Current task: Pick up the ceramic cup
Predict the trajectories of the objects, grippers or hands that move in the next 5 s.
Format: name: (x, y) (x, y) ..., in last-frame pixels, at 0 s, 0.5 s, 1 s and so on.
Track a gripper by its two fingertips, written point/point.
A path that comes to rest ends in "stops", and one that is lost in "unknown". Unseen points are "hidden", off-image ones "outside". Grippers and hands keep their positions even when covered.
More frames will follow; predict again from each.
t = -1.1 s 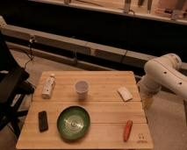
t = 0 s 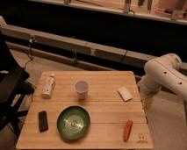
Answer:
robot's right gripper: (145, 109)/(140, 88) (145, 109)/(140, 88) (145, 109)/(140, 88) (145, 108)/(139, 87) (144, 108)/(139, 87) (144, 107)/(138, 86) (142, 107)/(137, 86) (140, 105)/(134, 85) (137, 105)/(130, 85) (134, 104)/(126, 84) (130, 103)/(120, 83)

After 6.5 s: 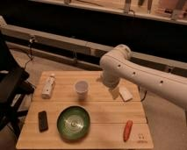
robot's right gripper: (115, 99)/(100, 83) (110, 98)/(94, 84) (108, 98)/(91, 84) (106, 98)/(89, 85) (105, 98)/(87, 86) (103, 97)/(85, 87) (102, 97)/(84, 87) (101, 97)/(83, 88) stops

